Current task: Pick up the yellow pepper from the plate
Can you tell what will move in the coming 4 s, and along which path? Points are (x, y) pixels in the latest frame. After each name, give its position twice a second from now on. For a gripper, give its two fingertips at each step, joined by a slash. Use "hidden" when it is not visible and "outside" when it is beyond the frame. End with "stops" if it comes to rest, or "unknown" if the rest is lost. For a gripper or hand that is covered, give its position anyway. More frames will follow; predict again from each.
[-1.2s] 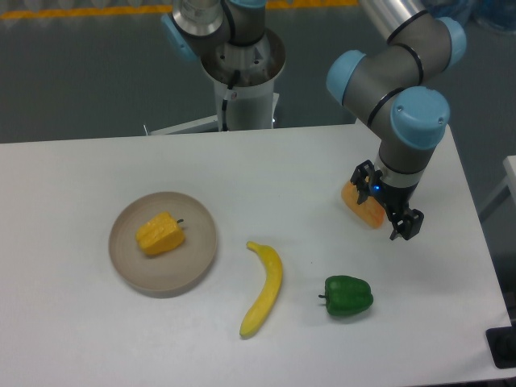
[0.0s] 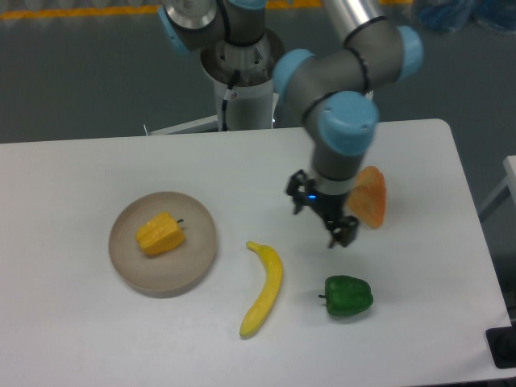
yellow pepper: (160, 234) (160, 234) (160, 234) (160, 234) (163, 236) (166, 237) (228, 240) (307, 225) (347, 220)
gripper: (334, 244)/(301, 214) (250, 236)/(220, 206) (192, 236)/(166, 205) (170, 241)/(146, 210) (168, 247)/(147, 220) (159, 244)/(152, 234) (235, 248)/(224, 239) (320, 231)/(309, 222) (361, 219)/(351, 210)

